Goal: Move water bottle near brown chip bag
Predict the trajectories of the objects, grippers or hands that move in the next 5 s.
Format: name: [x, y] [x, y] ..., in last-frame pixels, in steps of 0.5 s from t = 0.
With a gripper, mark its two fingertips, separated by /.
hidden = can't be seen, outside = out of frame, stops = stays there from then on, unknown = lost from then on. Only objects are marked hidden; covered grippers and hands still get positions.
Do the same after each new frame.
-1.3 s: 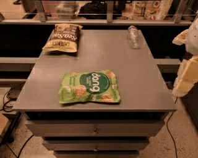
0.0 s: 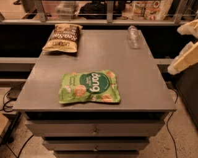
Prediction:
clear plastic water bottle: [134, 37] [134, 37] [134, 37] [134, 37] [134, 37] [134, 37] [134, 37] [134, 37] [134, 37] [130, 35] [127, 31]
robot gripper with yellow fingers: [170, 71]/[179, 30] [164, 57]/[178, 24] [159, 51]/[175, 22] [142, 46]/[163, 23] [132, 43]/[155, 24] [127, 40]/[150, 26] [121, 38]/[144, 27] [121, 39]/[141, 30] [122, 41]/[138, 32] [125, 40]/[132, 33] [124, 36]/[130, 31]

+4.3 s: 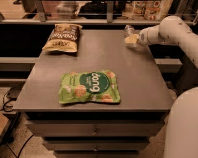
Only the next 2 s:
clear plastic water bottle: [131, 36] [128, 33] [116, 26] [102, 24] [93, 34]
robot gripper with yellow fingers: [125, 41]/[133, 34] [124, 37]/[130, 31] [115, 32]/[120, 26] [103, 31]/[108, 25] [94, 40]/[99, 33]

